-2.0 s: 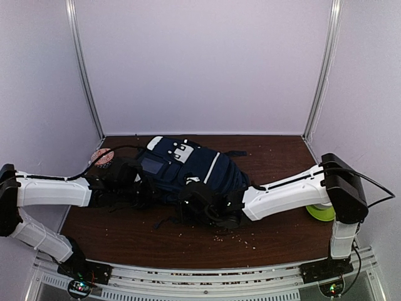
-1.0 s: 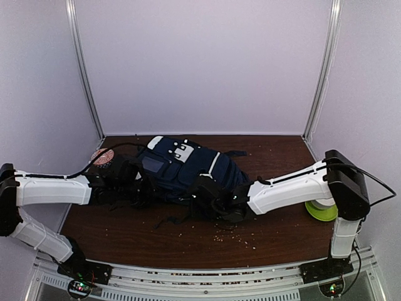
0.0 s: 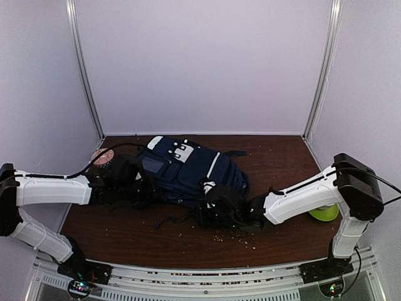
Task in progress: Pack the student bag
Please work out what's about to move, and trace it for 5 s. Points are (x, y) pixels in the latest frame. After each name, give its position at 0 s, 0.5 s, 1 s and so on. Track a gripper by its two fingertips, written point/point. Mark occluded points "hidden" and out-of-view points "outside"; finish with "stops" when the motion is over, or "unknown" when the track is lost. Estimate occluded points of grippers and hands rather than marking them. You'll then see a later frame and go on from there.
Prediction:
left gripper: (159, 193)/(158, 195) (159, 193)/(158, 195) (162, 183)/(160, 185) (165, 172)/(164, 175) stops
right gripper: (190, 208)/(194, 217) (176, 202)/(178, 208) (180, 193)/(182, 197) (187, 184)/(189, 188) (186, 184)/(187, 189) (185, 186)/(187, 192) (193, 188)/(195, 194) (194, 188)/(196, 195) (187, 186)/(188, 193) (187, 187)/(186, 194) (186, 187)/(185, 195)

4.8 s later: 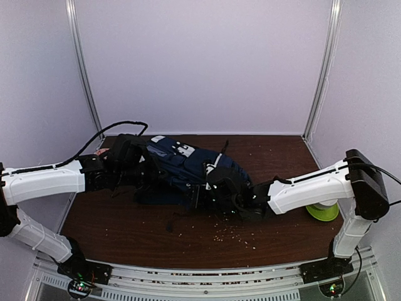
left gripper: (167, 173)/(166, 176) (167, 173)/(166, 176) (167, 172)/(165, 176) (167, 172)/(165, 176) (167, 172)/(165, 176) (167, 172)/(165, 176) (167, 172)/(165, 176) (167, 172)/(165, 176) (166, 175)/(165, 178) (165, 183)/(163, 186) (169, 180)/(167, 185)
right gripper: (186, 187)/(185, 196) (185, 185)/(184, 193) (186, 184)/(185, 192) (187, 184)/(187, 191) (187, 183)/(187, 189) (186, 182)/(187, 187) (187, 182)/(188, 186) (191, 184)/(191, 188) (203, 190)/(203, 194) (220, 196)/(221, 199) (220, 196)/(221, 200)

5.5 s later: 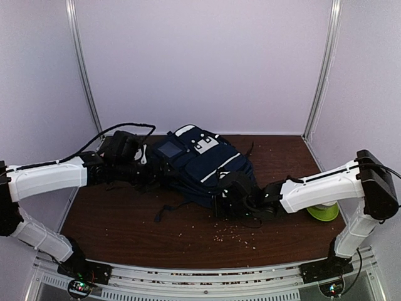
navy backpack with white trim: (202, 166) (202, 166) (202, 166) (201, 166) (199, 168) (197, 170) (195, 172) (192, 174) (192, 174) (192, 175) (195, 180)
left gripper: (176, 172)/(174, 179) (190, 182)/(184, 194) (190, 185)/(186, 190) (180, 186)/(178, 189) (171, 183)/(169, 186) (165, 180)/(163, 183) (160, 178)/(158, 182) (155, 178)/(151, 187) (154, 181)/(153, 191) (148, 193)/(146, 200) (162, 183)/(159, 188)
right gripper: (212, 195)/(213, 198) (209, 194)/(210, 197) (209, 195)/(211, 198) (212, 196)/(214, 199) (221, 194)/(222, 197) (223, 197)/(224, 200) (220, 195)/(221, 199) (216, 174)/(217, 181) (232, 163)/(233, 170) (226, 164)/(228, 169) (234, 175)/(236, 179)

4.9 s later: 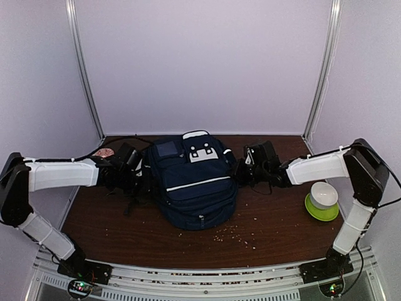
navy backpack with white trim: (192, 179) (208, 182) (210, 179) (211, 179) (212, 180) (212, 181) (210, 180) (202, 177) stops
left gripper: (158, 187)/(155, 193) (178, 166)/(175, 169) (186, 142)/(184, 145) (182, 156)/(180, 161) (178, 171)/(176, 177) (175, 182)/(173, 187) (173, 183)/(171, 186) (163, 162)/(162, 166) (157, 174)/(156, 183) (151, 186)/(150, 193) (147, 187)/(146, 194)
right gripper: (232, 174)/(234, 177) (240, 183)/(241, 187) (236, 163)/(238, 167) (241, 168)/(243, 173) (247, 174)/(248, 180) (241, 183)/(243, 189) (217, 197)/(219, 201) (202, 186)/(204, 190) (218, 199)/(223, 207) (209, 212)/(214, 218) (209, 208)/(212, 211)

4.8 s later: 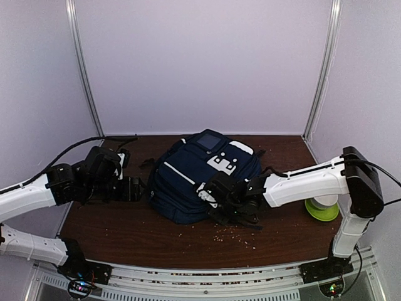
navy backpack with white trim: (202, 177) (202, 176) (201, 174) (197, 172) (196, 175) (196, 175) (195, 175) (197, 175) (205, 175) (221, 172) (216, 172)
left gripper: (147, 187)/(146, 194) (147, 188)/(146, 195) (180, 203)/(177, 209) (169, 195)/(168, 200) (163, 195)/(162, 200) (162, 198)/(161, 202) (159, 200)/(158, 204) (165, 200)/(163, 204) (177, 197)/(174, 200) (187, 177)/(185, 179) (189, 166)/(187, 169)
right gripper: (208, 212)/(211, 215) (211, 201)/(213, 205) (206, 185)/(209, 188) (184, 175)/(187, 180) (194, 169)/(197, 176) (206, 202)/(211, 207) (209, 206)/(212, 208) (219, 202)/(222, 205) (230, 200)/(232, 204) (233, 201)/(235, 205) (224, 198)/(228, 205)

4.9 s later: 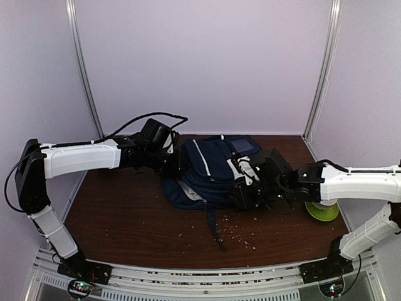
left gripper: (189, 166)/(187, 169) (189, 167)/(187, 170) (188, 168)/(186, 172) (188, 166)/(186, 173) (192, 175)/(189, 183) (199, 189)/(195, 196) (196, 193)/(192, 200) (190, 192)/(186, 198) (191, 194)/(188, 201) (196, 194)/(192, 202) (196, 190)/(193, 197)
right gripper: (229, 197)/(232, 204) (205, 203)/(210, 209) (204, 201)/(207, 205) (203, 200)/(206, 204) (203, 192)/(206, 196) (203, 181)/(206, 185) stops

